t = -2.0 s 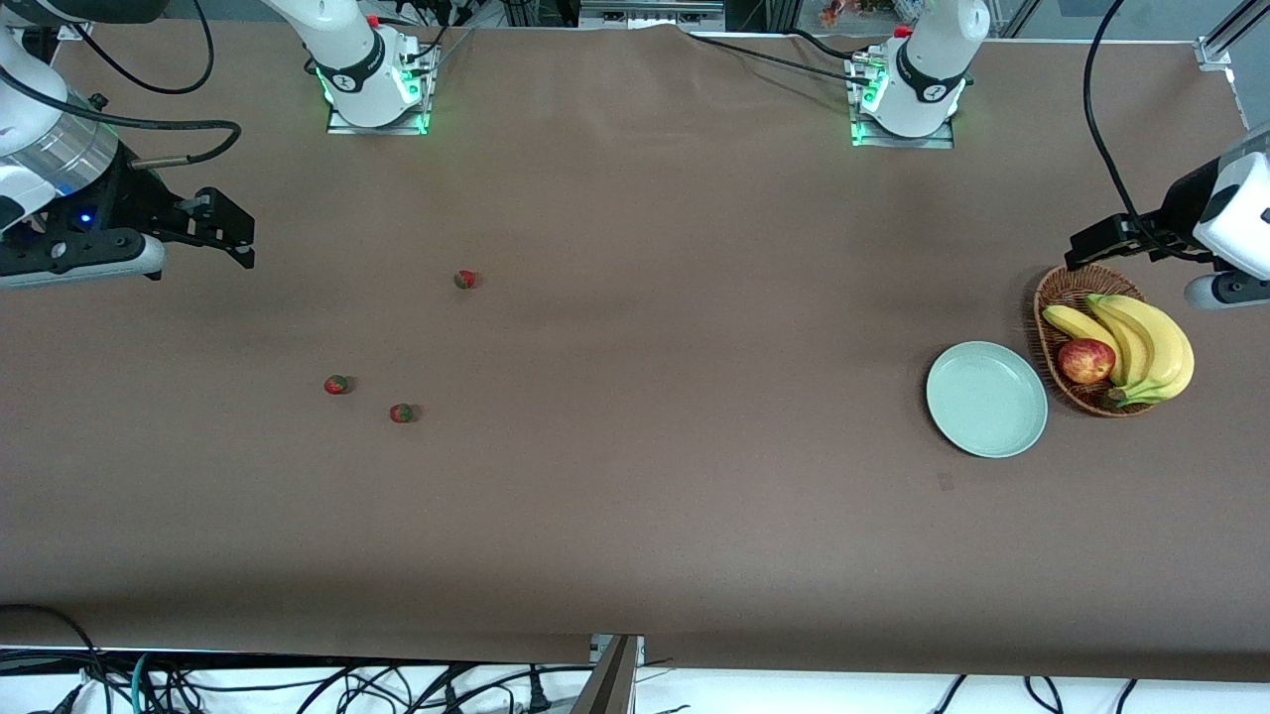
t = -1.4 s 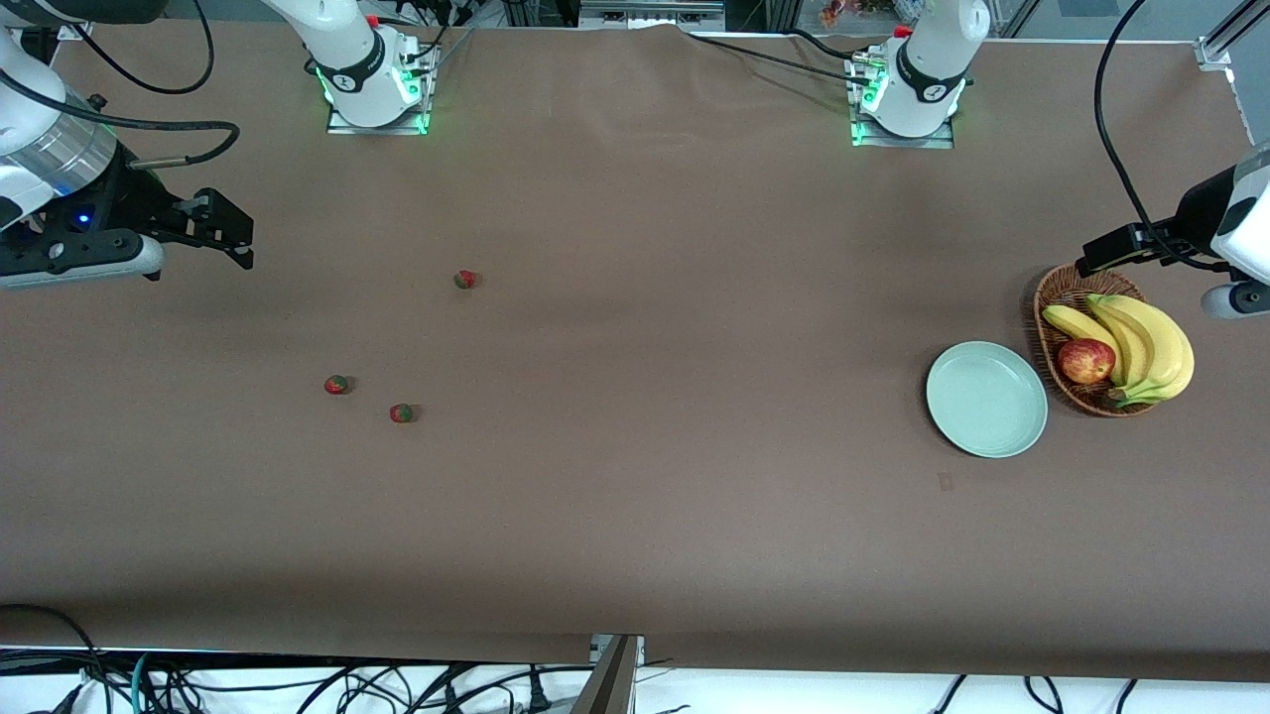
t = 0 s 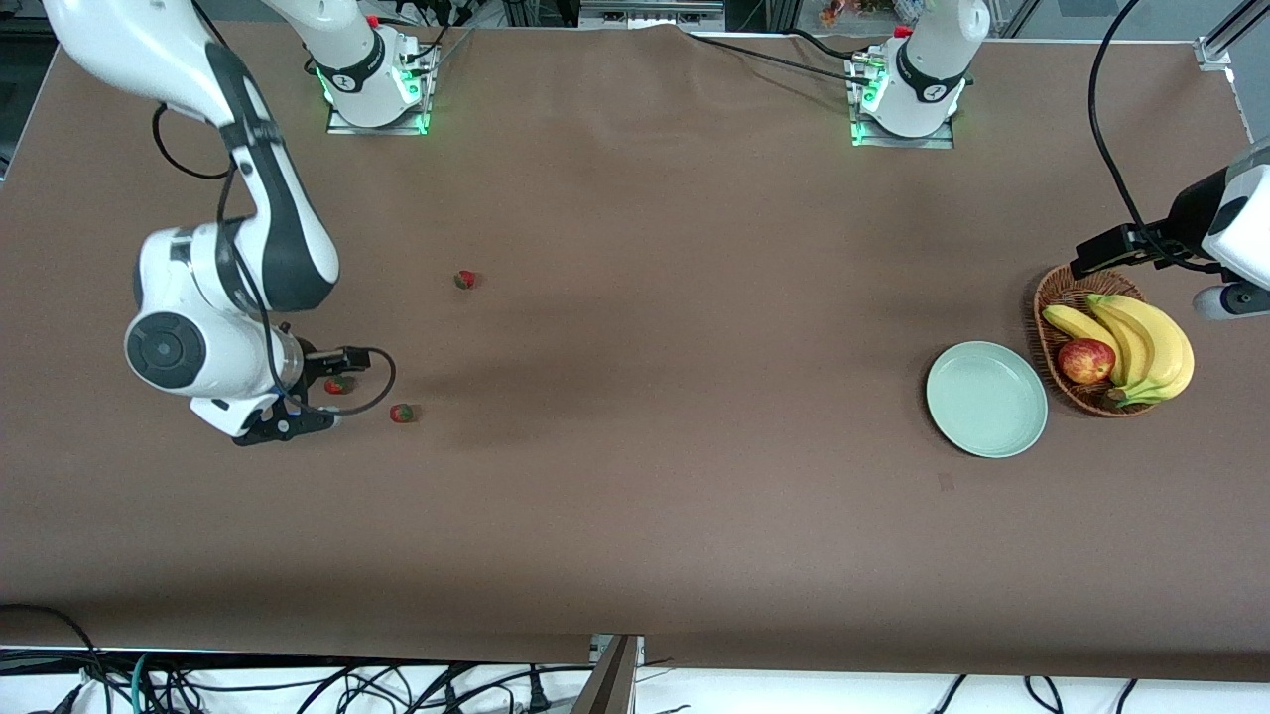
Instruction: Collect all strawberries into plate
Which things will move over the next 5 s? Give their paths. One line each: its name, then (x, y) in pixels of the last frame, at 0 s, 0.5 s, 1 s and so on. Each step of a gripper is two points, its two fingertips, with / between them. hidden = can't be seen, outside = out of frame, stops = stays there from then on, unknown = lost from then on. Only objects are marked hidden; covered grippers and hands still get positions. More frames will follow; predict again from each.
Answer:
small red strawberry: (337, 385) hidden hidden hidden hidden (754, 298) (748, 309) (736, 329) (724, 349) hidden hidden
robot's left gripper: (1074, 271)/(1149, 260) (1073, 272)/(1147, 262) (1066, 277)/(1140, 267) (1032, 286)/(1104, 279) (986, 287)/(1058, 285) (965, 307)/(1032, 306) (921, 342)/(985, 343) (872, 368)/(930, 370) (791, 358)/(844, 363) (715, 351)/(765, 350) (705, 360)/(755, 357)
robot's right gripper: (298, 376)/(357, 365) (299, 398)/(350, 388) (315, 389)/(353, 381) (323, 391)/(344, 386) (467, 377)/(489, 373) (688, 315)/(709, 317) (739, 306)/(761, 308) (666, 325)/(717, 334) (518, 371)/(574, 367) (405, 414)/(455, 399) (375, 418)/(418, 402)

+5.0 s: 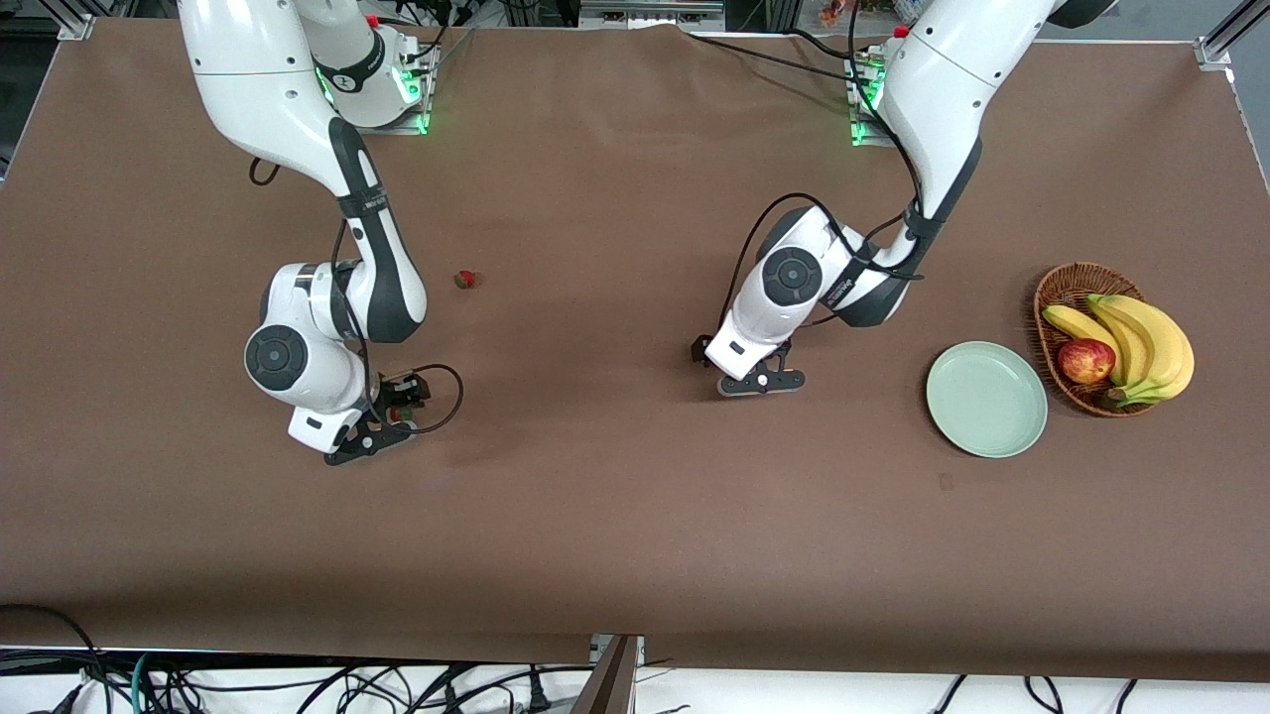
small red strawberry: (401, 413) hidden hidden hidden hidden (784, 318) (777, 285) (767, 284) (774, 286) hidden hidden
robot's left gripper: (706, 361)/(755, 357) (701, 355)/(739, 351) (707, 357)/(724, 355) (763, 376)/(780, 375) (907, 403)/(925, 406) (966, 400)/(983, 406) (942, 395)/(983, 409) (836, 370)/(884, 385) (776, 334)/(823, 341) (731, 285)/(779, 286) (744, 275)/(787, 272)
robot's right gripper: (376, 417)/(417, 402) (385, 417)/(408, 408) (408, 410)/(427, 404) (514, 377)/(534, 377) (662, 345)/(681, 351) (772, 307)/(798, 317) (674, 340)/(725, 355) (504, 358)/(559, 357) (441, 288)/(489, 286) (435, 272)/(473, 272) (437, 280)/(472, 280)

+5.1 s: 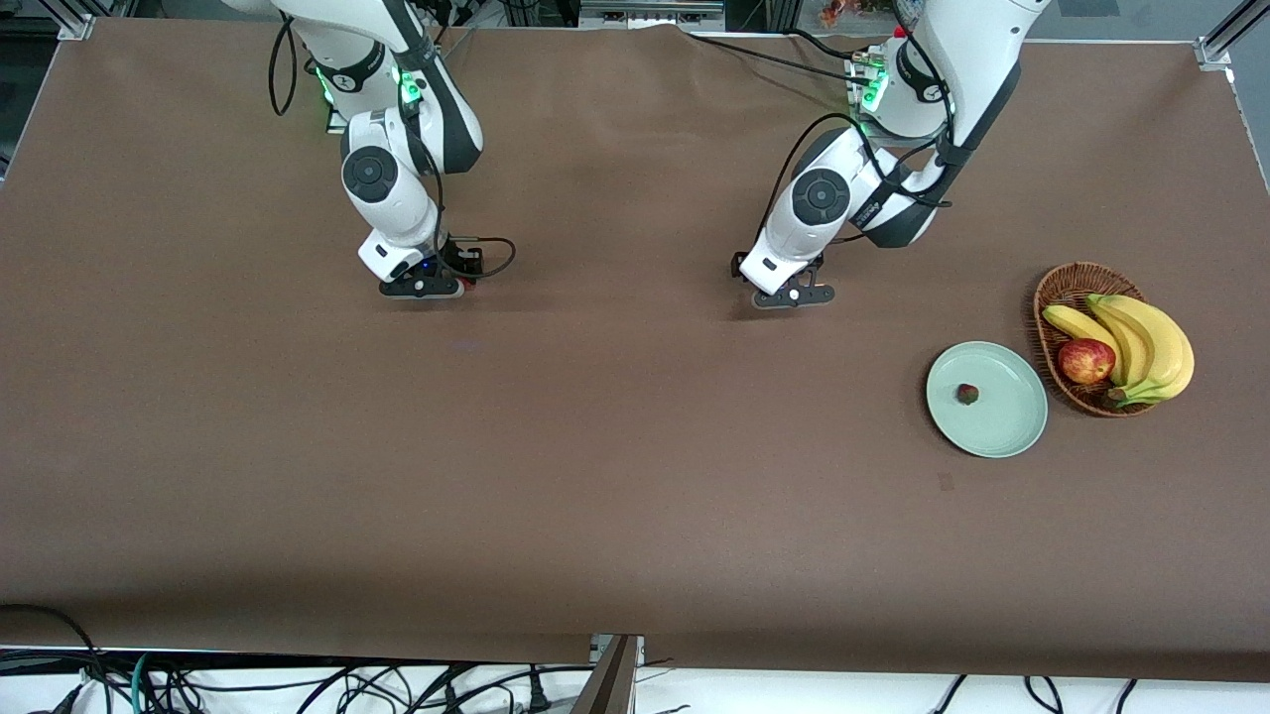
small red strawberry: (464, 280) hidden (483, 279) (514, 275) (618, 270) (759, 285) (793, 312) (822, 330) (827, 325) (829, 321) hidden
robot's left gripper: (745, 276)/(788, 273) (744, 280)/(778, 277) (752, 281)/(768, 280) (806, 331)/(823, 330) (923, 376)/(941, 379) (962, 381)/(984, 386) (942, 378)/(996, 389) (892, 372)/(944, 383) (825, 357)/(874, 362) (811, 335)/(857, 339) (794, 320)/(840, 322)
robot's right gripper: (439, 281)/(471, 280) (453, 286)/(470, 285) (475, 275)/(493, 274) (501, 267)/(522, 267) (608, 257)/(629, 260) (775, 275)/(791, 281) (795, 266)/(823, 278) (760, 269)/(801, 291) (630, 274)/(682, 301) (445, 279)/(509, 291) (324, 244)/(397, 248)

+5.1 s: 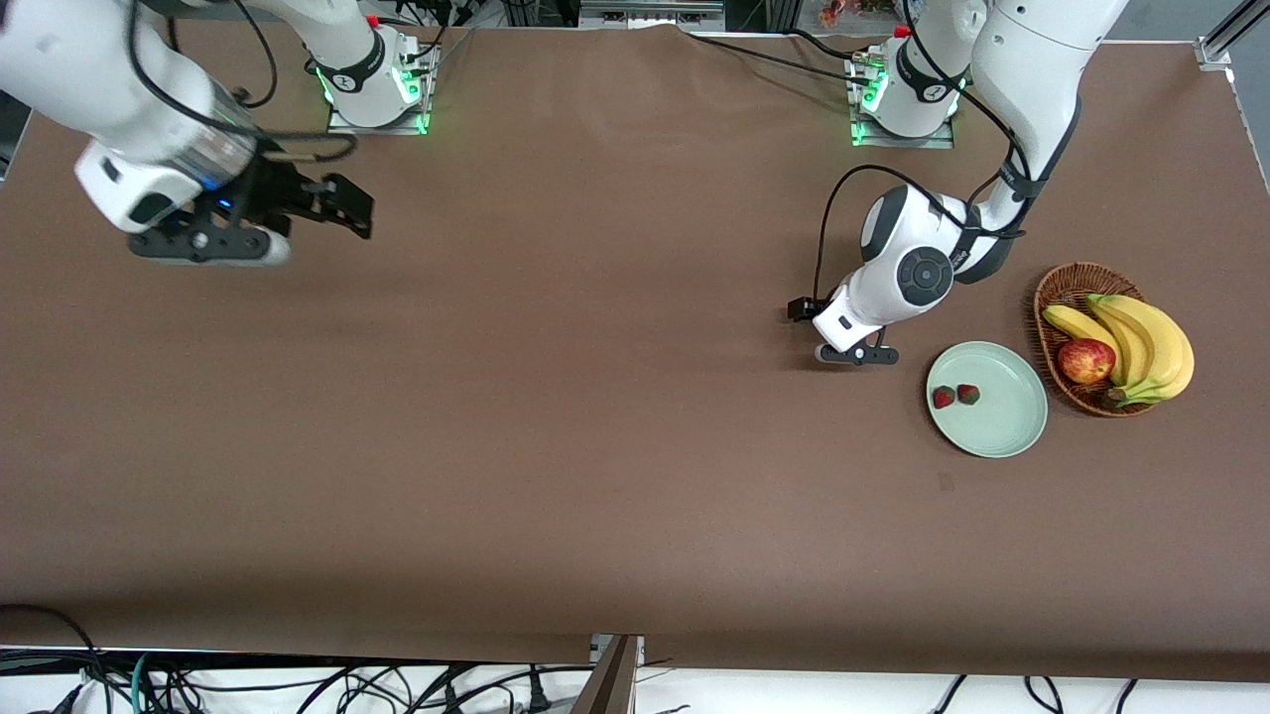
robot's left gripper: (796, 317)/(843, 320) (805, 313)/(839, 316) (813, 314)/(831, 316) (825, 324)/(844, 326) (948, 355)/(968, 361) (980, 362)/(1000, 369) (992, 369)/(1035, 385) (1009, 349)/(1074, 364) (1080, 304)/(1162, 319) (1074, 282)/(1153, 283) (1081, 283)/(1158, 280)
robot's right gripper: (295, 232)/(369, 235) (210, 220)/(286, 216) (190, 236)/(271, 230) (197, 248)/(276, 243) (184, 264)/(263, 259) (178, 272)/(258, 268) (184, 278)/(263, 274) (173, 284)/(249, 284) stops

